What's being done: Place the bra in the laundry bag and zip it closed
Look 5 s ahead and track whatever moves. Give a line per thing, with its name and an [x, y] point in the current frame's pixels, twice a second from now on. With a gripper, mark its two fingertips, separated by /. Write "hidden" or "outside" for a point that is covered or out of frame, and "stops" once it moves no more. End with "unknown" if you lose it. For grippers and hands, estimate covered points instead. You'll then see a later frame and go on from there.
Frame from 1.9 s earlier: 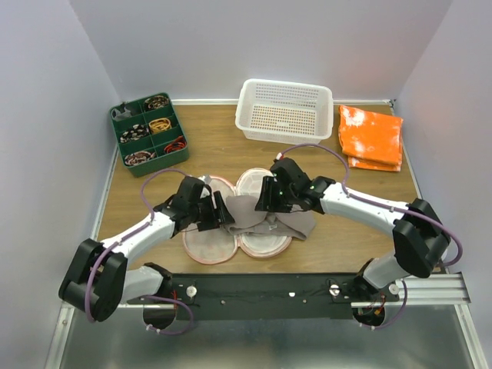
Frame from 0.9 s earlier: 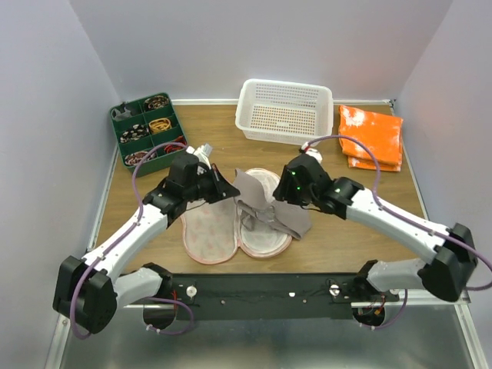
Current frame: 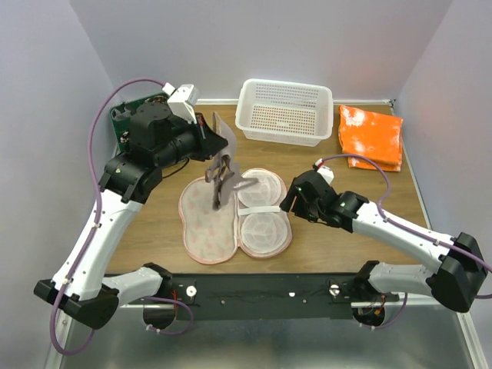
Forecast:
taupe bra: [226, 165] [237, 209] [252, 222] [259, 228] [260, 228] [260, 228] [260, 228] [264, 216] [265, 220] [266, 224] [266, 225]
left gripper: [226, 146]/[228, 142] [236, 214]/[239, 212] [244, 215]/[259, 213] [246, 211]/[264, 207] [240, 206]/[256, 202] [230, 203]/[247, 201] [226, 201]/[244, 201] [226, 201]/[243, 201] [239, 196]/[251, 196] [246, 199]/[255, 198] [249, 203]/[257, 203]
right gripper: [280, 208]/[294, 214] [283, 204]/[297, 212] [293, 199]/[306, 208] [291, 200]/[303, 209] [291, 207]/[304, 216] [294, 217]/[307, 224] [292, 225]/[300, 229] [302, 208]/[304, 211] [304, 216]/[306, 218] stops

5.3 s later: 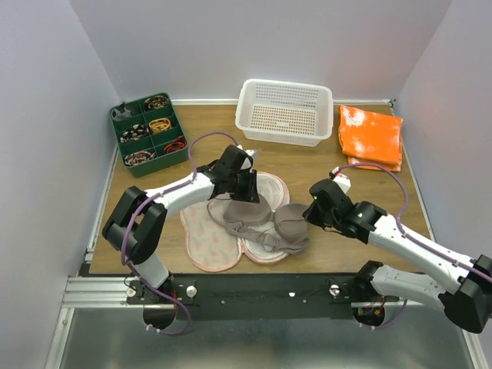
taupe bra: [265, 223] [263, 222] [261, 222] [260, 221] [258, 217] [256, 202] [259, 207] [262, 212] [262, 214] [263, 218] [265, 220]
left gripper: [250, 202]/[259, 203] [239, 206]/[251, 205] [228, 211]/[243, 207] [225, 212]/[239, 207] [233, 202]/[237, 200] [243, 176]/[246, 174] [249, 180]/[252, 179] [255, 184]/[258, 183] [257, 185]/[261, 185] [252, 181]/[263, 183] [244, 179]/[260, 184]
right gripper: [302, 214]/[304, 217] [298, 213]/[300, 216] [294, 212]/[296, 214] [290, 212]/[293, 214] [289, 214]/[292, 216] [287, 221]/[289, 223] [285, 228]/[287, 229] [283, 234]/[285, 236] [279, 236]/[288, 238] [280, 235]/[295, 238] [283, 229]/[300, 233]

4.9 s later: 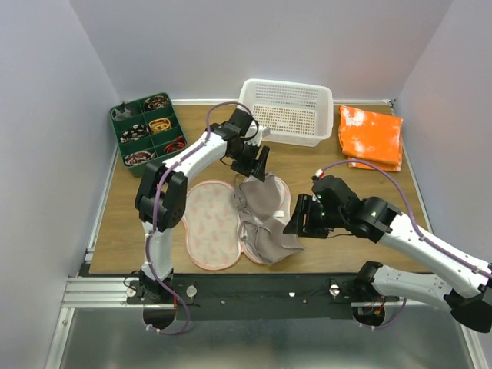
left gripper: [248, 177]/[264, 181] [234, 185]/[251, 192] [231, 226]/[249, 229] [236, 230]/[251, 231] [240, 232]/[253, 231] [244, 233]/[254, 231] [249, 234]/[253, 232] [248, 222]/[251, 221] [245, 222]/[248, 221] [246, 215]/[249, 214] [245, 211]/[248, 210]
right gripper: [283, 233]/[300, 237] [284, 219]/[301, 223] [280, 201]/[294, 204] [279, 199]/[293, 204] [278, 199]/[293, 203] [278, 198]/[293, 203] [278, 198]/[293, 203] [278, 198]/[293, 203] [276, 201]/[292, 205] [272, 205]/[290, 208] [270, 206]/[288, 209]

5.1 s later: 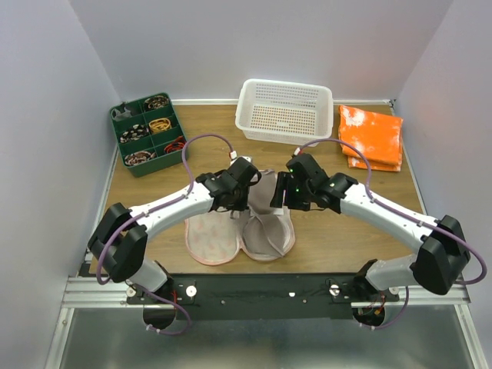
pink-trimmed mesh laundry bag: [238, 217] [238, 217] [238, 217] [238, 217] [238, 217] [239, 216] [240, 214] [243, 211] [249, 207] stops
left gripper: [244, 211]/[248, 209] [241, 210]/[250, 211] [230, 195]/[247, 196] [228, 187]/[248, 185] [228, 189]/[248, 188] [227, 190]/[247, 188] [227, 190]/[246, 187] [226, 189]/[244, 187] [233, 176]/[250, 174] [244, 159]/[260, 158] [242, 163]/[255, 163]
right gripper: [270, 206]/[288, 209] [271, 202]/[287, 205] [274, 184]/[289, 188] [272, 184]/[282, 185] [270, 184]/[276, 185] [272, 183]/[275, 184] [276, 183]/[279, 183] [282, 184]/[288, 186] [283, 179]/[296, 182] [284, 169]/[298, 173] [283, 170]/[298, 174]

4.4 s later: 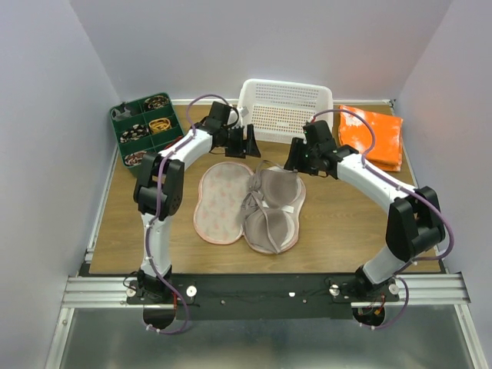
left gripper: [244, 158]/[261, 157] [242, 163]/[256, 162] [240, 167]/[252, 166] [242, 166]/[251, 166] [246, 160]/[255, 161] [243, 169]/[251, 170] [245, 170]/[250, 172] [246, 172]/[250, 172] [249, 172]/[251, 172] [256, 176]/[259, 176] [254, 200]/[257, 199]

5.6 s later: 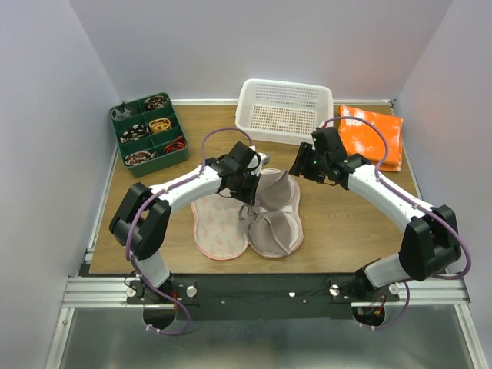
left gripper: [251, 204]/[254, 204] [248, 206]/[257, 209] [245, 204]/[256, 208] [228, 198]/[241, 199] [219, 196]/[234, 196] [220, 197]/[234, 197] [220, 197]/[234, 197] [220, 197]/[234, 197] [221, 196]/[236, 196] [221, 196]/[236, 197] [208, 194]/[224, 194]
right gripper: [289, 174]/[304, 178] [281, 183]/[297, 187] [276, 198]/[290, 201] [253, 212]/[263, 216] [247, 222]/[257, 227] [249, 227]/[260, 232] [247, 218]/[259, 221] [258, 210]/[271, 212] [261, 215]/[276, 218] [262, 218]/[277, 218] [263, 202]/[280, 204]

